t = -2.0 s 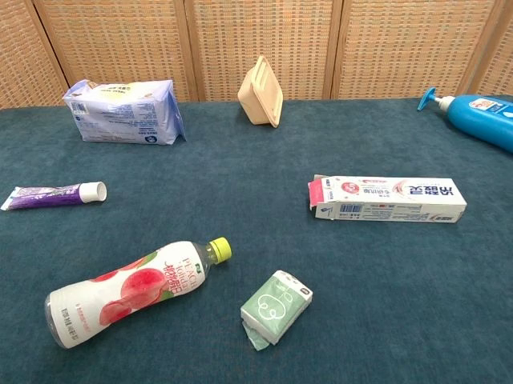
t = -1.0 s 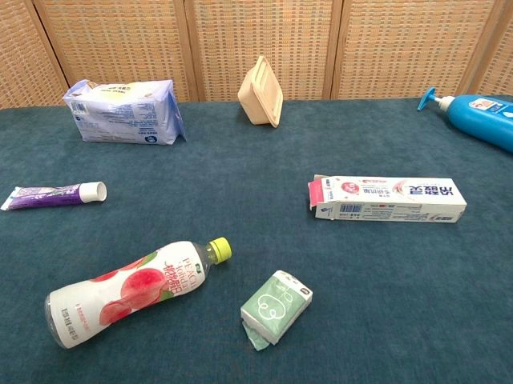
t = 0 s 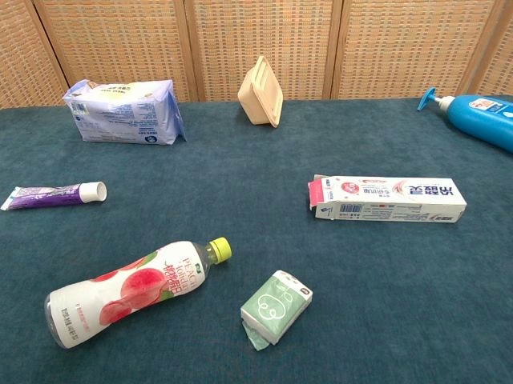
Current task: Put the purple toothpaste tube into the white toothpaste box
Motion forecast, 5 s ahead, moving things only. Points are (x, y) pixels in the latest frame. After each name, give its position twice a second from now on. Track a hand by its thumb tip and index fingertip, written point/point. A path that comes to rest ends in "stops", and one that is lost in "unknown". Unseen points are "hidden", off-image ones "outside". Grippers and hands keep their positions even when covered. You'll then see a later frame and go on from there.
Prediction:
purple toothpaste tube: (54, 196) (54, 196) (54, 196) (54, 196) (54, 196) (58, 196) (62, 185) (63, 167) (59, 146) (60, 136) (58, 139)
left robot hand: outside (0, 214)/(22, 161) (29, 217)/(49, 174) (42, 213)/(59, 179) (46, 212)/(57, 186) (52, 204)/(59, 187) (57, 191)/(61, 176) (57, 171)/(63, 157) (54, 150)/(60, 135) (53, 140)/(60, 125) (52, 142)/(59, 127)
right robot hand: outside outside outside outside outside outside outside outside (511, 228)/(475, 137) (450, 237)/(415, 151) (405, 232)/(377, 154)

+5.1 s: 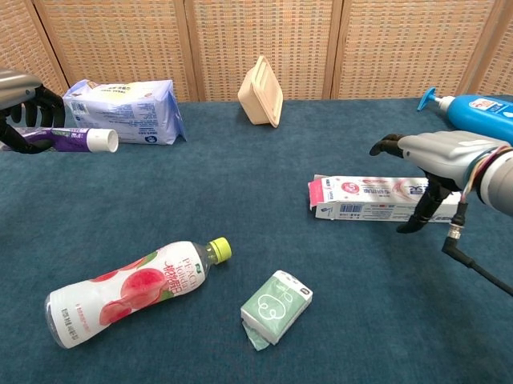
purple toothpaste tube: (58, 140) (59, 142) (63, 143) (62, 145) (68, 147) (90, 158) (119, 167) (145, 176) (158, 173) (169, 174) (163, 175)
white toothpaste box: (388, 199) (388, 200) (386, 203) (381, 209) (374, 200) (359, 185) (335, 184) (321, 181) (303, 185) (297, 190) (289, 199)
left robot hand: (52, 143)/(59, 128) (54, 146)/(61, 131) (57, 146)/(64, 132) (55, 148)/(62, 133) (62, 151)/(69, 135) (84, 163)/(91, 146) (112, 171)/(118, 154) (136, 180)/(143, 163) (151, 177)/(159, 160) (165, 178)/(172, 161) (159, 177)/(168, 161)
right robot hand: (398, 230)/(371, 154) (399, 231)/(377, 165) (390, 234)/(376, 181) (375, 230)/(371, 188) (363, 221)/(364, 178) (343, 207)/(349, 161) (320, 207)/(327, 159) (307, 204)/(313, 156) (290, 210)/(296, 160) (285, 216)/(291, 166) (276, 224)/(283, 174)

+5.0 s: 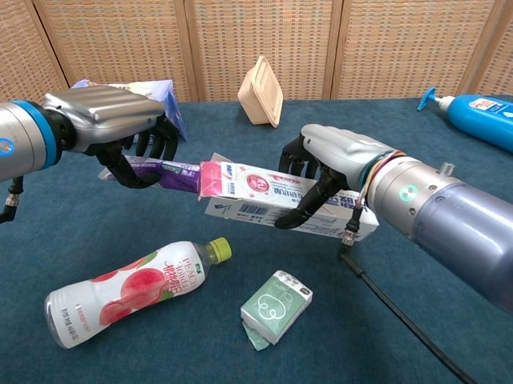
purple toothpaste tube: (163, 175) (171, 167) (186, 161) (201, 148) (201, 142) (222, 152) hidden hidden hidden hidden hidden
white toothpaste box: (289, 199) (282, 202) (277, 208) (272, 202) (263, 183) (256, 172) (280, 172) (315, 153) (360, 127) (423, 127) (478, 159)
left robot hand: (159, 177)/(168, 161) (174, 170)/(182, 155) (190, 165)/(200, 152) (197, 146)/(212, 133) (192, 146)/(212, 126) (201, 147)/(233, 102) (175, 134)/(211, 70) (126, 122)/(157, 57) (91, 129)/(119, 63) (83, 145)/(112, 80) (81, 165)/(111, 100)
right robot hand: (276, 224)/(283, 174) (271, 230)/(278, 178) (265, 236)/(272, 183) (255, 230)/(265, 176) (245, 210)/(252, 155) (239, 198)/(244, 142) (263, 194)/(267, 142) (305, 177)/(306, 117) (353, 152)/(347, 90) (417, 152)/(401, 92) (474, 182)/(449, 125)

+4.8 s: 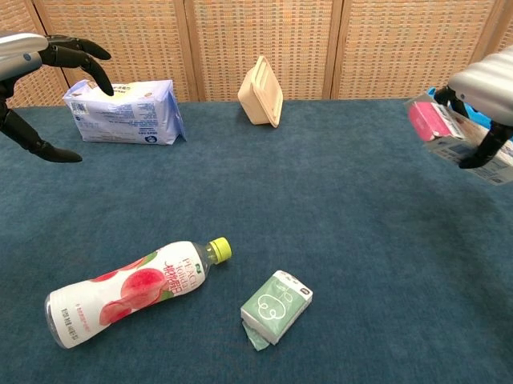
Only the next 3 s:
white toothpaste box: (467, 141) (495, 186) (475, 217) stops
left robot hand: (81, 159)/(111, 94) (80, 173)/(111, 108) (76, 178)/(108, 114) (22, 214)/(64, 132) outside outside outside
right robot hand: (460, 165)/(440, 106) (494, 208)/(462, 154) (468, 240)/(426, 178) (482, 238)/(438, 146) outside outside outside

